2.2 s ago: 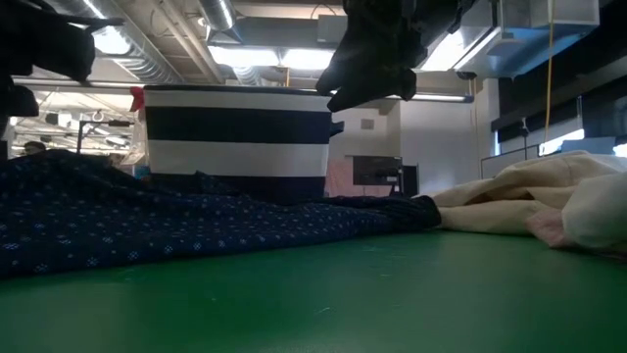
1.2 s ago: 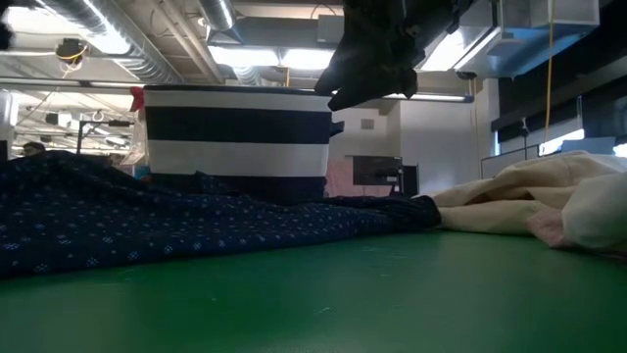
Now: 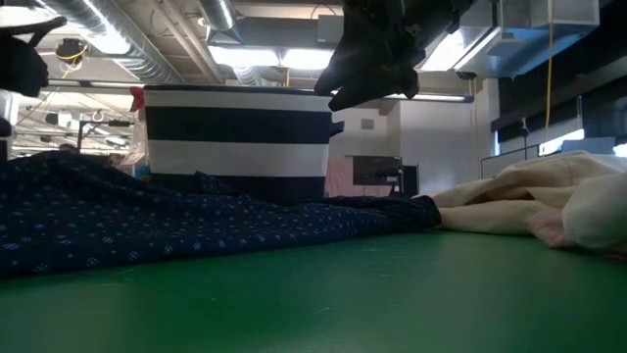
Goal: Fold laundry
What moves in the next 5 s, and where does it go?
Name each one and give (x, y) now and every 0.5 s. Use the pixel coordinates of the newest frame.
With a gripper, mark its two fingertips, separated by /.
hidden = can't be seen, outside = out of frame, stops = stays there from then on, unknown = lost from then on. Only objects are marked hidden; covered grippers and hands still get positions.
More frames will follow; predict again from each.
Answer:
navy patterned garment: (167, 218) (165, 219) (175, 221) (181, 223) (180, 223) (176, 228) (176, 240) (175, 243) (170, 244) (165, 245) (162, 246)
left gripper: outside outside outside outside outside outside outside (168, 106)/(175, 86) (177, 171)/(186, 163) (196, 183)/(205, 183) (219, 164)/(227, 163)
right gripper: (329, 108)/(315, 90) (329, 108)/(315, 90) (329, 108)/(315, 90) (321, 123)/(308, 105) (304, 158)/(293, 141) (296, 212)/(288, 204) (367, 192)/(358, 185) (381, 119)/(374, 112) (389, 176)/(381, 171) (378, 196)/(369, 191) (360, 189)/(351, 183)

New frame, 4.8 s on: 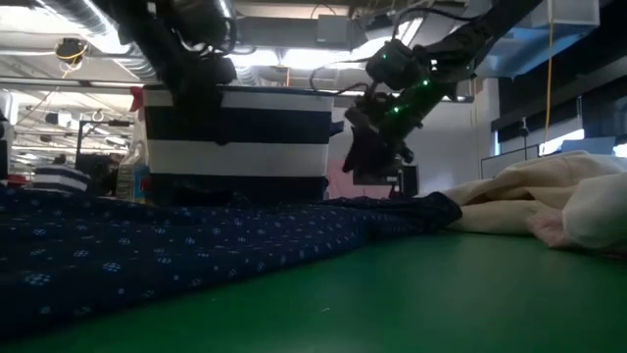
left gripper: (218, 143)/(225, 142) (221, 194)/(230, 193) (217, 194)/(225, 193) (216, 195)/(224, 194) (205, 199)/(214, 198) (192, 204)/(201, 204) (189, 193)/(197, 191) (176, 181)/(183, 178) (188, 153)/(196, 150) (173, 187)/(182, 186) (152, 206)/(161, 204)
right gripper: (355, 176)/(344, 170) (368, 207)/(362, 204) (370, 186)/(362, 184) (378, 200)/(370, 197) (371, 193)/(363, 189) (360, 179)/(351, 174) (351, 168)/(340, 161) (350, 167)/(338, 160) (345, 165)/(334, 157) (336, 158)/(325, 150) (333, 155)/(322, 146)

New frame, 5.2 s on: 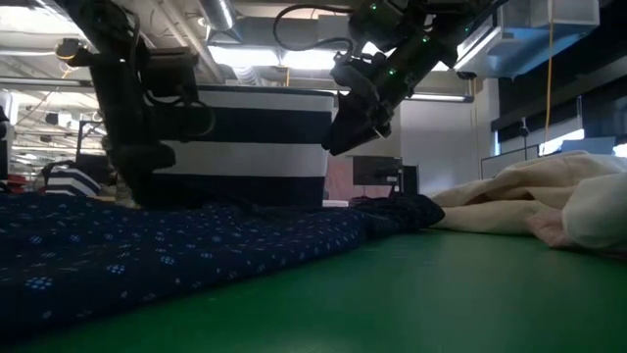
navy patterned garment: (157, 248) (157, 248) (157, 248) (157, 248) (159, 252) (166, 259) (171, 263) (171, 263) (171, 263) (171, 263) (176, 255)
left gripper: (145, 204)/(154, 202) (159, 170)/(168, 168) (173, 136)/(182, 134) (81, 184)/(92, 182) (15, 221)/(29, 221) outside outside (124, 172)/(155, 157) (128, 207)/(162, 201) (149, 206)/(176, 201) (206, 157)/(228, 153)
right gripper: (333, 155)/(322, 146) (324, 152)/(316, 143) (315, 150)/(309, 139) (298, 193)/(287, 184) (298, 220)/(286, 212) (298, 194)/(288, 186) (304, 146)/(298, 139) (340, 141)/(335, 137) (346, 152)/(342, 148) stops

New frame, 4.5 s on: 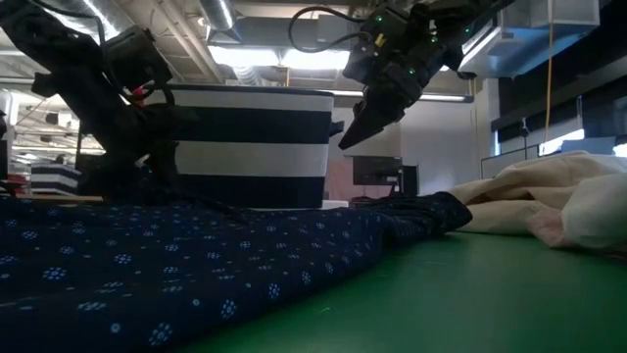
left gripper: (149, 206)/(176, 201) (206, 157)/(228, 153) (253, 150)/(277, 145) (287, 206)/(321, 200) (290, 188)/(320, 175) (286, 150)/(306, 129) (282, 119)/(296, 93) (280, 117)/(295, 92) (268, 132)/(281, 111) (239, 180)/(250, 179) (212, 178)/(222, 177)
right gripper: (343, 149)/(338, 145) (343, 150)/(339, 146) (344, 150)/(339, 146) (343, 149)/(338, 145) (341, 147)/(336, 143) (339, 145)/(334, 141) (330, 144)/(325, 139) (303, 157)/(296, 152) (302, 201)/(294, 196) (294, 177)/(287, 169) (281, 156)/(274, 149)

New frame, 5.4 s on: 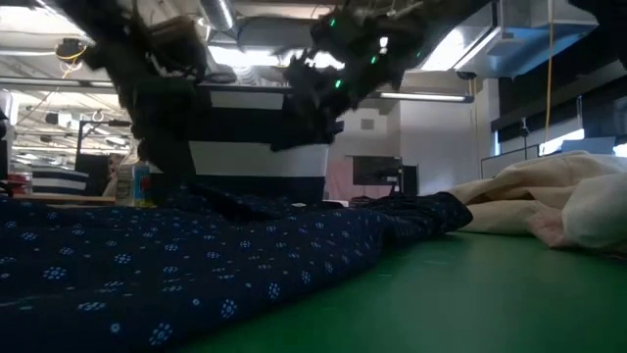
left gripper: (179, 191)/(192, 188) (152, 209)/(163, 208) (152, 210)/(163, 209) (161, 208)/(171, 207) (169, 206)/(179, 205) (181, 190)/(192, 188) (206, 118)/(223, 112) (166, 76)/(201, 57) (94, 57)/(127, 31) outside (193, 172)/(222, 152)
right gripper: (275, 151)/(270, 146) (279, 204)/(269, 200) (310, 204)/(301, 200) (348, 207)/(339, 204) (386, 211)/(376, 207) (405, 193)/(395, 188) (351, 90)/(339, 80) (382, 35)/(372, 31) outside outside outside

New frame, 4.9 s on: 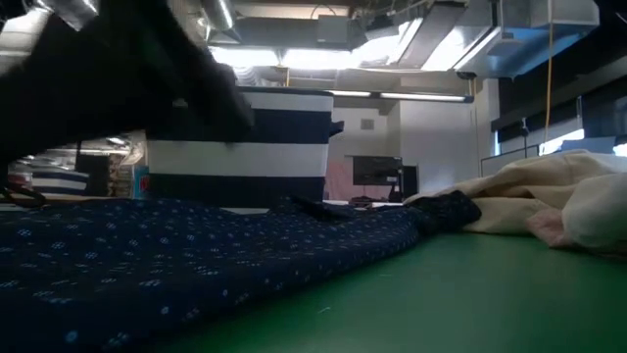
navy patterned garment: (178, 263) (186, 263) (186, 265) (186, 263) (184, 255) (171, 162) (147, 230) (162, 172) (253, 152) (273, 174) (293, 196)
left gripper: (231, 143)/(253, 124) (39, 289)/(98, 265) (44, 294)/(78, 279) (45, 296)/(69, 287) (147, 279)/(171, 275) outside outside outside (192, 47)/(203, 43) (231, 83)/(241, 80) (270, 119)/(279, 116)

